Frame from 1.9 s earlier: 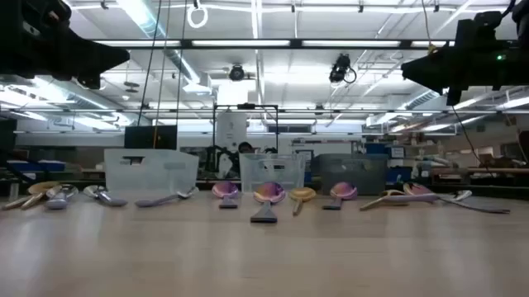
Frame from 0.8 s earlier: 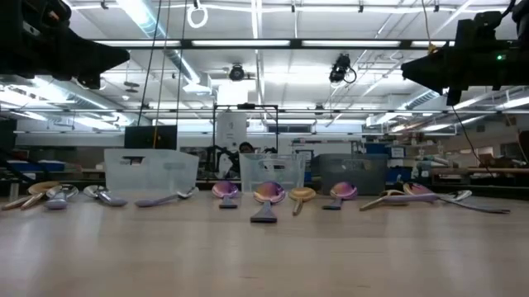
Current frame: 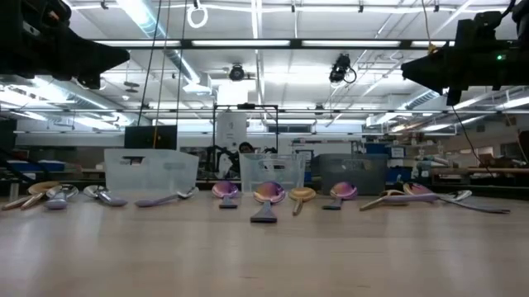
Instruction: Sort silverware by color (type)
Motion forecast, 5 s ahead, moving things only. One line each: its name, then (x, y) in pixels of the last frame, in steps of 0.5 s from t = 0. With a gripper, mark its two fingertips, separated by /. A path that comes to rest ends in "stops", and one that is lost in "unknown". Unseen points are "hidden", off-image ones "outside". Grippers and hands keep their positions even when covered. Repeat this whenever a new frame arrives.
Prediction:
robot's left gripper: (129, 58)/(128, 58) (129, 58)/(128, 58) (129, 46)/(128, 46) (127, 30)/(127, 30) (121, 3)/(121, 2) (126, 10)/(126, 10) (127, 12)/(127, 12) (135, 2)/(135, 2) (148, 17)/(148, 11) (153, 35)/(155, 29) (153, 47)/(157, 43)
robot's right gripper: (401, 69)/(402, 75) (401, 69)/(402, 75) (401, 69)/(402, 75) (401, 66)/(402, 73) (403, 55)/(402, 64) (400, 51)/(399, 61) (385, 39)/(386, 48) (355, 23)/(356, 32) (331, 18)/(335, 27) (320, 21)/(324, 31) (334, 51)/(339, 60)

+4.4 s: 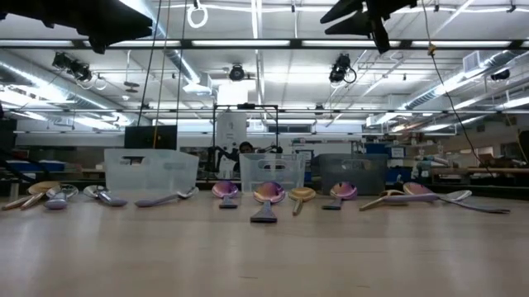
gold spoon: (384, 199) (384, 199) (384, 199) (384, 199) (384, 199) (384, 199) (384, 199) (384, 199) (384, 199) (394, 198) (397, 198)
robot's left gripper: (153, 33)/(154, 26) (153, 46)/(157, 42) (153, 52)/(157, 49) stops
robot's right gripper: (321, 23)/(325, 33) (331, 39)/(335, 49) (330, 78)/(337, 86) (307, 79)/(317, 86) (323, 91)/(334, 96) (330, 147)/(353, 153) (328, 174)/(352, 172) (333, 195)/(355, 192) (332, 211)/(346, 210) (338, 210)/(341, 210) (343, 191)/(344, 191)

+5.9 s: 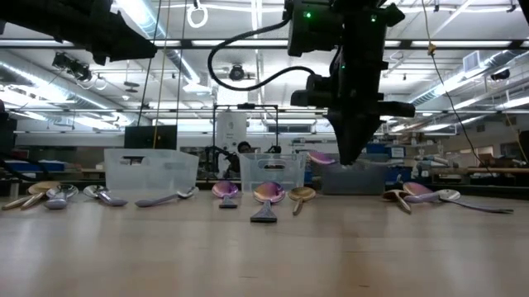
iridescent purple spoon: (348, 162) (343, 141) (342, 122) (342, 103) (340, 102) (339, 109) (339, 116) (339, 127) (340, 137) (341, 146) (341, 148)
robot's left gripper: (155, 55)/(158, 51) (155, 55)/(158, 51) (155, 55)/(158, 51) (155, 55)/(158, 50) (160, 57)/(163, 53) (176, 49)/(178, 46) stops
robot's right gripper: (347, 163)/(349, 163) (343, 141)/(345, 142) (341, 120)/(343, 120) (339, 96)/(340, 97) (339, 105)/(340, 106) (339, 112)/(340, 112) (341, 115)/(342, 115) (339, 127)/(340, 127) (342, 140)/(343, 140) (344, 150)/(345, 150) (343, 150)/(344, 150)

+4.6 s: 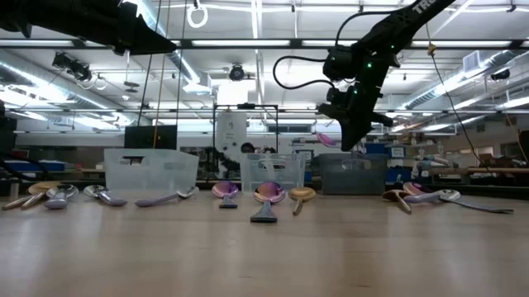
iridescent purple spoon: (341, 148) (341, 148) (341, 147) (343, 153) (349, 164) (354, 173) hidden hidden hidden hidden hidden
robot's left gripper: (172, 49)/(176, 48) (172, 49)/(176, 48) (172, 50)/(176, 48) (172, 50)/(176, 48) (172, 49)/(176, 48) (172, 49)/(176, 48) (172, 49)/(176, 48) (172, 50)/(176, 48) (172, 50)/(176, 48) (172, 53)/(175, 51) (169, 69)/(172, 67)
robot's right gripper: (344, 151)/(345, 151) (343, 150)/(344, 150) (343, 150)/(343, 150) (342, 151)/(343, 151) (349, 172)/(350, 172) (351, 173)/(353, 174) (345, 170)/(353, 171) (340, 153)/(348, 155) (331, 137)/(339, 139) (314, 120)/(323, 123) (312, 112)/(322, 117)

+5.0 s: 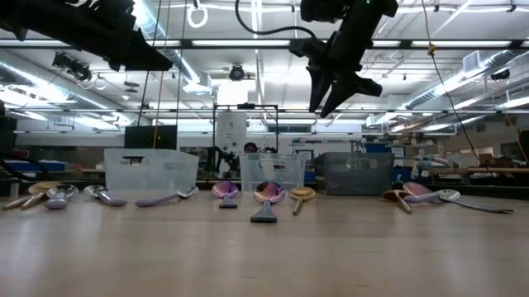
gold spoon: (398, 199) (398, 199) (398, 199) (398, 199) (398, 199) (401, 199) (407, 200) (412, 201) (338, 179) (293, 137) (271, 124)
robot's left gripper: (169, 69)/(172, 67) (164, 85)/(166, 81) (163, 87)/(164, 83) (164, 86)/(165, 81) (164, 86)/(165, 81) (164, 86)/(165, 81) (164, 86)/(165, 80) (163, 77)/(161, 70) (162, 75)/(160, 68) (159, 73)/(157, 66) (155, 80)/(153, 73)
robot's right gripper: (312, 112)/(322, 117) (333, 115)/(344, 119) (356, 123)/(368, 127) (382, 140)/(395, 142) (381, 173)/(396, 172) (392, 194)/(407, 193) (392, 205)/(402, 205) (389, 203)/(390, 203) (324, 177)/(325, 177) (282, 136)/(283, 137) (256, 116)/(256, 116)

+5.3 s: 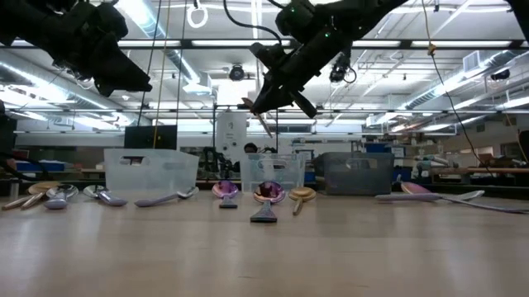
gold spoon: (258, 116) (262, 114) (269, 119) (274, 137) (275, 156) (277, 178) (277, 184) stops
robot's left gripper: (150, 89)/(149, 82) (148, 92)/(147, 85) (149, 90)/(149, 83) (149, 90)/(149, 83) (149, 91)/(149, 83) (149, 91)/(149, 83) (150, 91)/(149, 83) (157, 78)/(160, 74) (164, 55)/(167, 50) (163, 61)/(166, 56) (161, 73)/(161, 67)
robot's right gripper: (252, 111)/(253, 112) (256, 108)/(257, 108) (264, 113)/(265, 113) (266, 132)/(267, 132) (271, 158)/(272, 159) (268, 154)/(273, 158) (257, 129)/(263, 133) (252, 122)/(258, 126) (274, 143)/(283, 146) (346, 154)/(353, 153) (393, 169)/(392, 168)

